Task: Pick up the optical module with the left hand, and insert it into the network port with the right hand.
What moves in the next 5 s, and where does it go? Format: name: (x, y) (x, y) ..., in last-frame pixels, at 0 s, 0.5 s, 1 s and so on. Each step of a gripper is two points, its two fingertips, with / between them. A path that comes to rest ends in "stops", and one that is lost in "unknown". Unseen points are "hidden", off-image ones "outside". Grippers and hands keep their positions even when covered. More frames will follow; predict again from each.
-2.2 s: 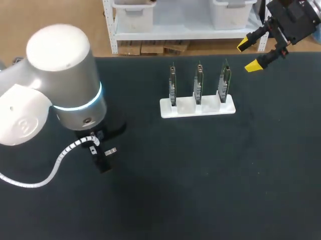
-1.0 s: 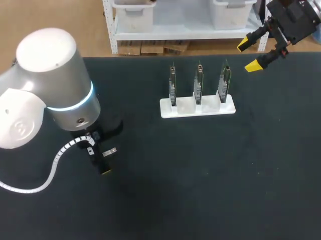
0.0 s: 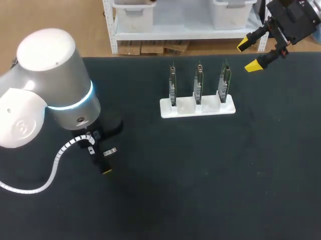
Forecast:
small silver optical module: (108, 152) (109, 154) (110, 148) (113, 137) (115, 125) (130, 97) (140, 81) (151, 65) (170, 51) (191, 46) (192, 52)
robot's left gripper: (97, 146)/(106, 170) (100, 153)/(104, 163) (100, 157)/(101, 160) (106, 139)/(107, 142) (103, 136)/(104, 139) (123, 100)/(124, 103) (133, 83)/(134, 87) (138, 72)/(139, 76) (180, 38)/(179, 42) (192, 43)/(191, 47) (188, 54)/(188, 58)

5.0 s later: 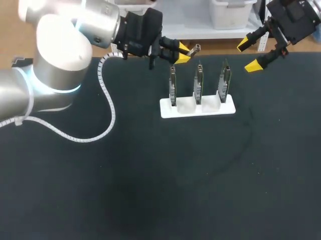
small silver optical module: (192, 52) (196, 50) (209, 47) (221, 42) (225, 42) (228, 41) (232, 40) (235, 42) (233, 42) (230, 41) (227, 41)
robot's left gripper: (188, 54)/(188, 58) (192, 52)/(192, 56) (205, 48)/(206, 52) (219, 44)/(219, 48) (221, 43)/(221, 47) (226, 46)/(225, 49) (229, 44)/(229, 47) (232, 46)/(231, 50) (232, 45)/(232, 48) (232, 42)/(232, 45) (224, 46)/(224, 49)

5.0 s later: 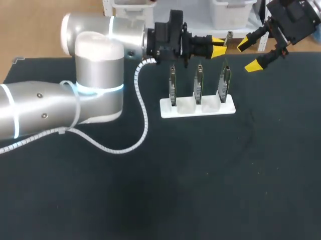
small silver optical module: (227, 41) (229, 43) (233, 46) (233, 46) (232, 48) (233, 49) (233, 50) (234, 52) (232, 49) stops
robot's left gripper: (224, 46)/(224, 49) (225, 48)/(226, 51) (230, 50)/(231, 53) (230, 50)/(232, 53) (228, 52)/(230, 55) (230, 53)/(231, 56) (231, 55)/(232, 58) (231, 55)/(232, 58) (228, 53)/(230, 56) stops

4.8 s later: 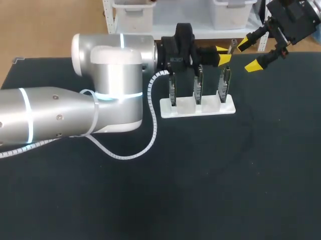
robot's right gripper: (246, 68)/(239, 50) (246, 68)/(239, 50) (246, 68)/(239, 50) (246, 68)/(239, 50) (246, 68)/(239, 50) (245, 61)/(238, 42) (241, 55)/(235, 35) (239, 56)/(231, 36) (238, 56)/(229, 35) (234, 49)/(230, 40) (234, 47)/(232, 43)

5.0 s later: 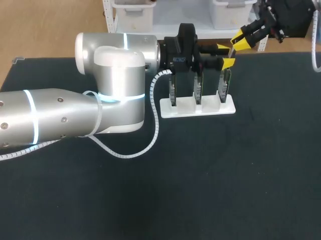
robot's left gripper: (229, 52)/(232, 60) (227, 44)/(236, 64) (225, 46)/(234, 66) (215, 52)/(225, 72) (214, 52)/(223, 73) (212, 50)/(221, 69) (209, 53)/(218, 71) (210, 55)/(218, 73) (216, 53)/(223, 71) (217, 55)/(224, 72) (218, 57)/(225, 75)

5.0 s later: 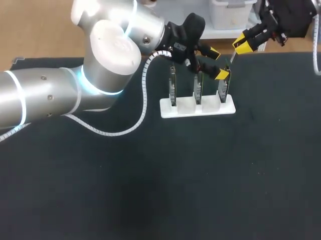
small silver optical module: (235, 53) (236, 53) (237, 53) (238, 54) (235, 55) (230, 56) (230, 57) stops
robot's right gripper: (236, 50)/(235, 47) (238, 50)/(236, 47) (239, 50)/(237, 47) (239, 53)/(238, 49) (236, 51)/(235, 47) (231, 53)/(230, 50) (230, 54)/(229, 51) (230, 56)/(228, 53) stops

